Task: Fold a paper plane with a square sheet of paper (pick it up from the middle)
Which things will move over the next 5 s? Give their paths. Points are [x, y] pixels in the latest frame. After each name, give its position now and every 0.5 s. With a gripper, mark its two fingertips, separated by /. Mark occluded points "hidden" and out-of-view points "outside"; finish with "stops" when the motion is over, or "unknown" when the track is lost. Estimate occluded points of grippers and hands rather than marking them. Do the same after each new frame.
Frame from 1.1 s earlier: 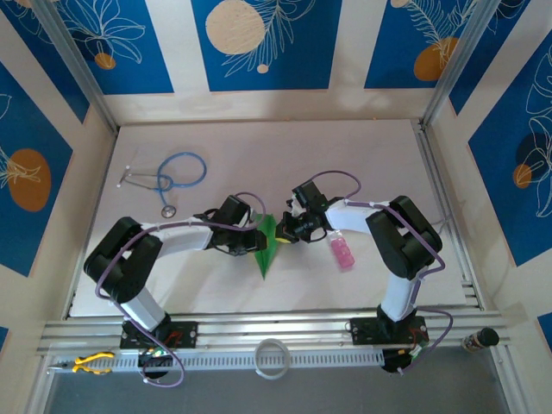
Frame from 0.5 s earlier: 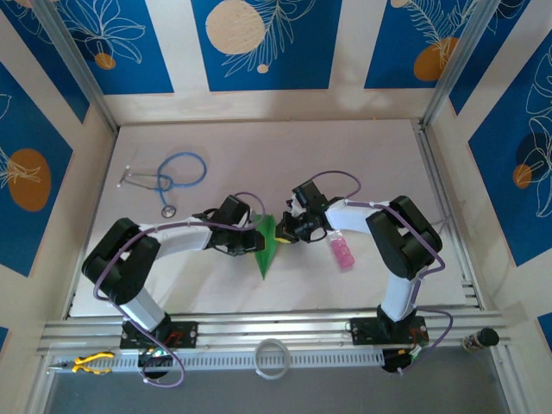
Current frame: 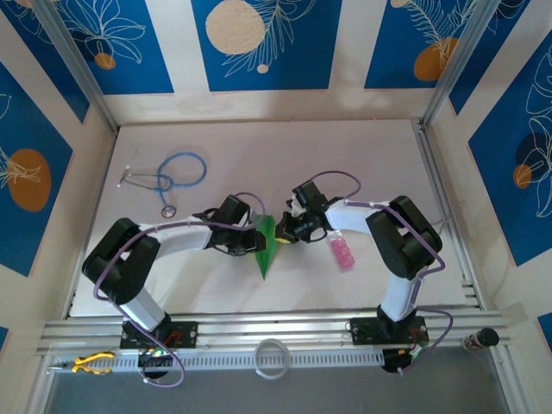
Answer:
green paper plane: [264, 241] [264, 241] [264, 241] [265, 240] [258, 233] [253, 229] [252, 229] [255, 228] [259, 228] [262, 227] [265, 224]
robot's left gripper: [257, 250]/[264, 248] [257, 250]/[264, 249] [261, 252]/[266, 251] [262, 253]/[266, 252] [257, 246]/[259, 246] [249, 239]/[252, 239] [248, 240]/[252, 240] [251, 241]/[255, 241] [255, 241]/[260, 241] [255, 237]/[262, 238] [255, 233]/[265, 233]
robot's right gripper: [277, 238]/[277, 238] [277, 238]/[277, 238] [277, 237]/[277, 237] [277, 237]/[277, 237] [277, 236]/[283, 238] [279, 230]/[285, 233] [280, 231]/[286, 234] [280, 231]/[286, 234] [280, 232]/[286, 235] [291, 228]/[298, 231] [306, 220]/[313, 224]

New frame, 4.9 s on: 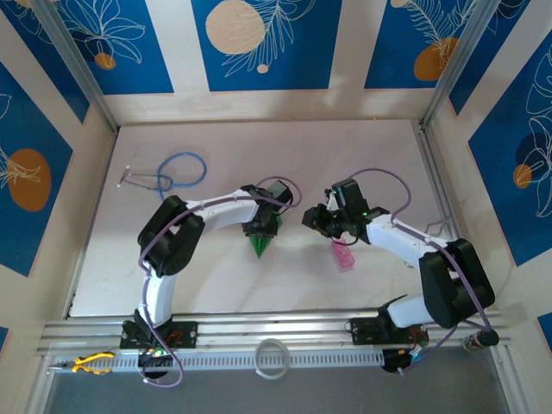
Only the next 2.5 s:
robot's left gripper: [255, 233]/[265, 234] [256, 231]/[266, 231] [255, 222]/[269, 221] [219, 201]/[242, 199] [145, 215]/[177, 209] [155, 207]/[185, 205]
robot's right gripper: [304, 221]/[311, 225] [312, 217]/[319, 221] [326, 211]/[334, 214] [356, 186]/[374, 189] [355, 194]/[373, 195] [347, 197]/[373, 195]

